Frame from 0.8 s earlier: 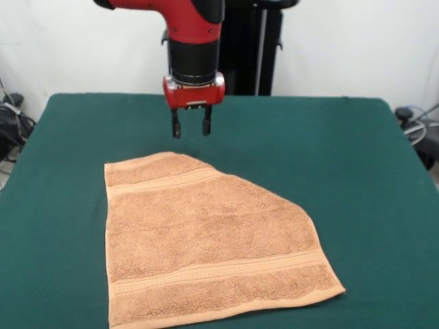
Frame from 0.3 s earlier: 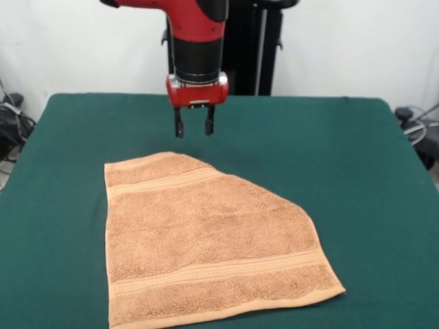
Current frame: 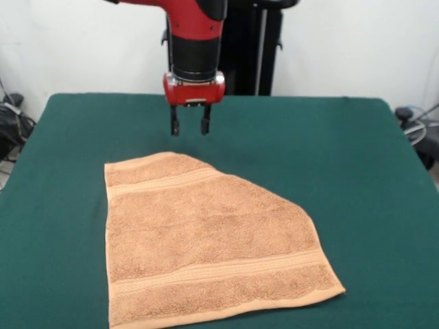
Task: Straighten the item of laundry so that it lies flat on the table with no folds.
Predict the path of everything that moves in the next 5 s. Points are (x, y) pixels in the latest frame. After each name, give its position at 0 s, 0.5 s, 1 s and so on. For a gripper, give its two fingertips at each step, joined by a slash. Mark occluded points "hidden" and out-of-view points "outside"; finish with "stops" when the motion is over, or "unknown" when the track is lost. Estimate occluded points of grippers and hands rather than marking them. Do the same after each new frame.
gripper: (202, 133)/(181, 135) (207, 140)/(187, 140) (218, 145)/(198, 146) (218, 146)/(198, 146) (220, 145)/(200, 144) (228, 144)/(207, 144) (223, 136)/(201, 135) (206, 130)/(183, 128) (218, 143)/(196, 142) (244, 149)/(223, 149) (241, 152)/(219, 152)

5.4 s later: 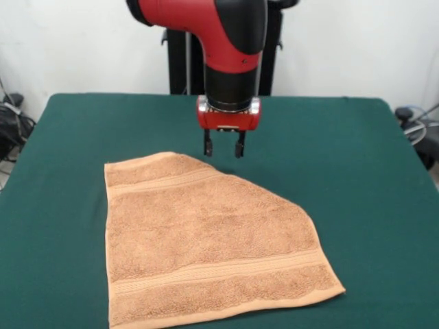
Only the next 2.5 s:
gripper: (235, 156)/(213, 156) (239, 157)/(217, 156) (265, 173)/(242, 173) (273, 189)/(248, 190) (251, 210)/(226, 210) (241, 203)/(217, 202)

